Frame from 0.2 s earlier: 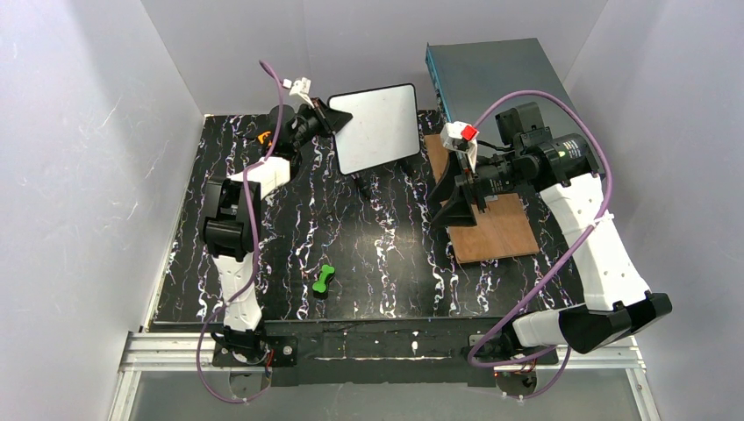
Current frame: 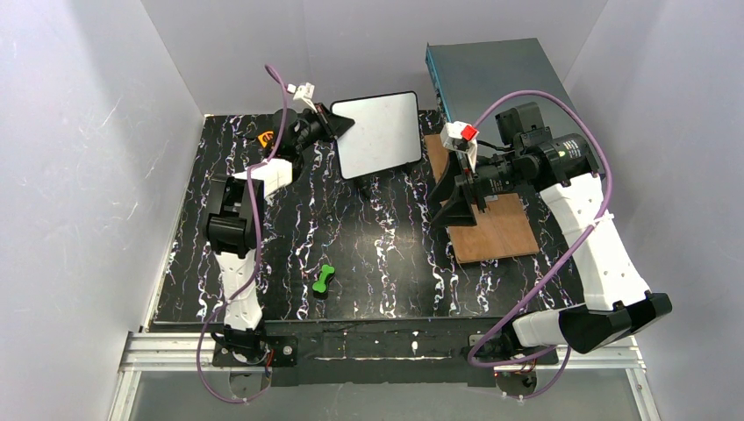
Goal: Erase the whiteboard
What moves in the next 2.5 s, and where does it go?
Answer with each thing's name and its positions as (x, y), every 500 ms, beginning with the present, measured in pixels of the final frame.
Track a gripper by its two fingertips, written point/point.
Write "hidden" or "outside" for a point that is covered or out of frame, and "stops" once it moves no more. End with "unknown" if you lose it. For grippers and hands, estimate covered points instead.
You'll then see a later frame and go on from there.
robot's left gripper: (352, 121)/(353, 121) (350, 126)/(351, 126) (342, 140)/(344, 140) (333, 148)/(341, 151) (319, 153)/(337, 155) (271, 144)/(297, 139)
robot's right gripper: (430, 223)/(427, 201) (429, 223)/(427, 201) (429, 222)/(427, 200) (429, 222)/(427, 200) (430, 222)/(429, 200) (459, 211)/(469, 184)

